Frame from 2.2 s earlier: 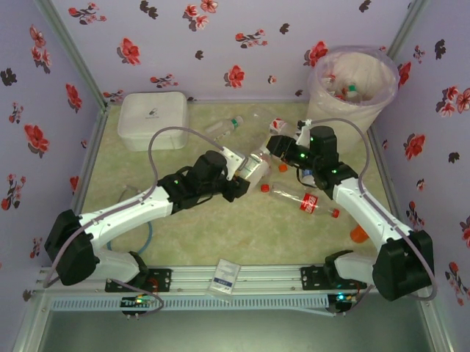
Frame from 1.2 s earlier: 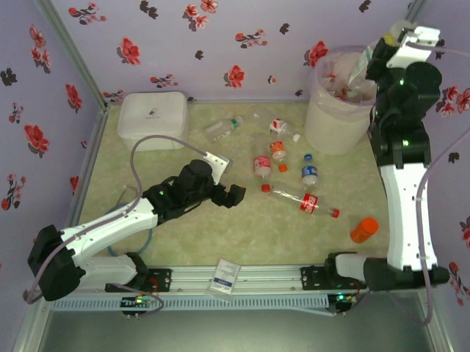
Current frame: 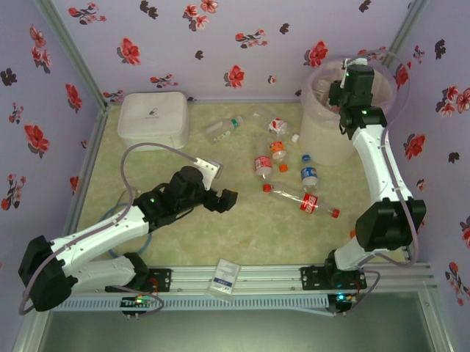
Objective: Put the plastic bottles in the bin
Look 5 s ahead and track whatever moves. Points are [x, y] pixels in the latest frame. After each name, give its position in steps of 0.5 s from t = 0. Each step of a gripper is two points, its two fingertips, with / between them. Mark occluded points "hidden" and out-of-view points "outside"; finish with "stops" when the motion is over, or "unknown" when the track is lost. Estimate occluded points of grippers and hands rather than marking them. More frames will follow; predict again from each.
clear bottle with white label: [332, 89] [348, 100] [352, 102] [353, 103] [354, 103] [353, 103] [353, 103] [353, 103] [353, 103] hidden hidden
clear bottle with green neck band: [223, 128] [223, 128] [223, 128] [223, 128] [224, 128] [223, 129] [220, 142] [241, 166] [246, 169] [296, 135] [344, 101]
robot's left gripper: [212, 179]/[235, 191] [205, 179]/[229, 190] [198, 166]/[223, 172] [202, 136]/[225, 144] [208, 124]/[227, 134] [211, 135]/[220, 139] [201, 149]/[211, 153] [229, 178]/[239, 184] [234, 181]/[245, 186] [231, 176]/[253, 187] [223, 177]/[245, 185]
robot's right gripper: [341, 86]/[349, 87] [348, 93]/[361, 96] [343, 90]/[370, 95] [349, 91]/[382, 98] [328, 136]/[356, 142] [322, 158]/[349, 164] [304, 157]/[316, 167] [255, 152]/[271, 158] [251, 149]/[261, 153] [263, 136]/[271, 138] [365, 63]/[380, 66]

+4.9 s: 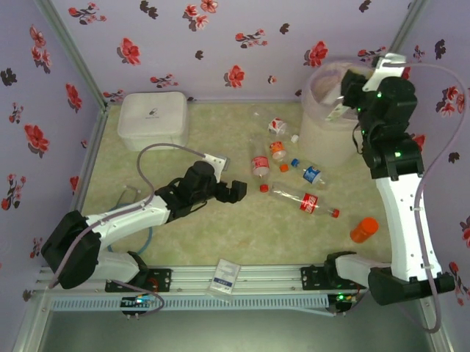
clear bottle with green neck band: [344, 101] hidden hidden hidden [345, 88] stops
red-capped bottle with pinkish red label: [260, 162] [260, 162] [260, 162] [260, 162] [260, 162] [260, 162] [260, 162] [260, 162] [254, 161] [247, 163] [241, 167]
robot's left gripper: [223, 177]/[245, 185] [222, 178]/[244, 185] [221, 178]/[244, 185] [219, 180]/[242, 187] [219, 181]/[241, 188] [220, 181]/[242, 187] [237, 164]/[260, 168] [247, 170]/[270, 173] [246, 171]/[261, 172] [236, 172]/[247, 173] [231, 181]/[241, 185]
robot's right gripper: [352, 72]/[365, 74] [343, 75]/[356, 74] [343, 74]/[355, 72] [345, 70]/[357, 69] [333, 92]/[357, 92] [340, 87]/[369, 87] [340, 88]/[374, 91] [318, 130]/[346, 136] [301, 169]/[321, 177] [297, 155]/[313, 164] [255, 136]/[268, 143]

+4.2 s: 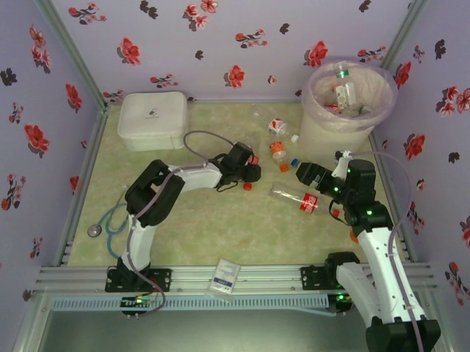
red-capped bottle with pinkish red label: [250, 161] [245, 165] [239, 169] [238, 169] [294, 116] [322, 102] [336, 100] stops
robot's left gripper: [247, 172]/[257, 172] [230, 170]/[240, 172] [232, 181]/[242, 186] [231, 181]/[241, 186] [219, 179]/[241, 189] [220, 185]/[242, 195] [221, 186]/[243, 195] [219, 191]/[240, 200] [216, 190]/[238, 200] [216, 189]/[238, 198] [222, 174]/[245, 180]
robot's right gripper: [300, 167]/[319, 176] [281, 147]/[294, 157] [248, 140]/[260, 148] [249, 141]/[253, 144] [302, 90]/[312, 92] [364, 51]/[380, 52] [338, 76]/[351, 73] [330, 87]/[342, 85] [330, 86]/[346, 86] [323, 84]/[352, 85] [335, 72]/[367, 78]

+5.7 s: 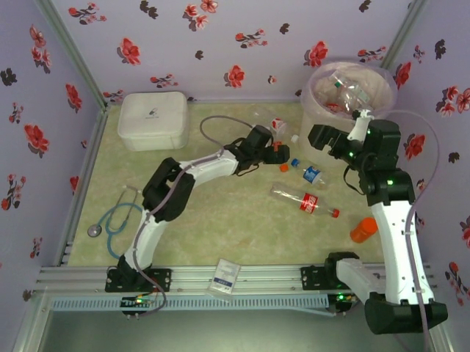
clear bottle with orange label and cap: [278, 152] [274, 150] [246, 163] [242, 168] [248, 170] [269, 152] [300, 125] hidden hidden hidden hidden
robot's left gripper: [262, 154]/[285, 153] [268, 160]/[282, 158] [244, 172]/[255, 172] [242, 181]/[252, 184] [247, 180]/[255, 185] [240, 176]/[257, 184] [219, 173]/[240, 180] [208, 172]/[229, 180] [205, 174]/[228, 181] [210, 173]/[233, 180] [214, 175]/[236, 180]
robot's right gripper: [314, 129]/[338, 137] [311, 134]/[334, 141] [299, 142]/[315, 150] [251, 151]/[263, 156] [244, 151]/[256, 156] [249, 146]/[257, 150] [344, 77]/[362, 80] [361, 74]/[379, 75] [358, 88]/[375, 90] [372, 93]/[388, 97] [365, 93]/[394, 102]

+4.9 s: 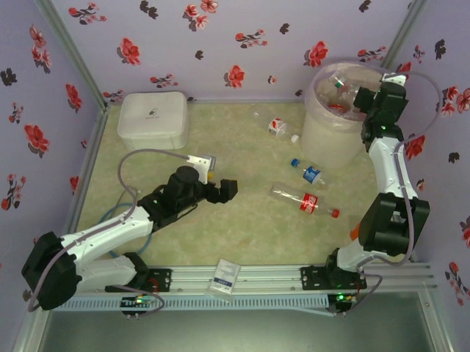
white-capped bottle with red and white label: [275, 125] [275, 125] [275, 125] [275, 125] hidden hidden [274, 91] [300, 73] [328, 67] [339, 77] hidden
robot's left gripper: [213, 175]/[236, 181] [215, 176]/[237, 181] [211, 174]/[233, 176] [201, 178]/[222, 173] [198, 176]/[219, 172] [197, 179]/[217, 175] [196, 178]/[215, 173] [198, 181]/[217, 176] [199, 183]/[218, 179] stops
robot's right gripper: [368, 92]/[394, 100] [366, 95]/[397, 104] [326, 93]/[361, 93] [259, 115]/[280, 99] [252, 124]/[269, 108] [256, 125]/[269, 115] [256, 104]/[267, 99] [291, 62]/[306, 59] [330, 52]/[344, 52] [334, 66]/[346, 66] [329, 87]/[347, 90]

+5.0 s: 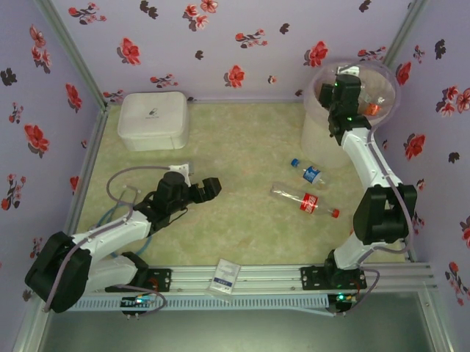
long Coca-Cola bottle: [303, 200] [303, 200] [303, 200] [303, 200] [303, 200] [303, 200] [303, 200] [301, 201] [298, 197] [323, 132] [349, 73]
robot's right gripper: [329, 87]/[347, 90] [333, 67]/[359, 72] [332, 70]/[346, 73] [323, 70]/[353, 74] [325, 80]/[363, 78] [281, 165]/[306, 148] [278, 210]/[291, 188] [273, 211]/[284, 192] [272, 199]/[279, 188] [272, 139]/[285, 126] [316, 54]/[339, 44]

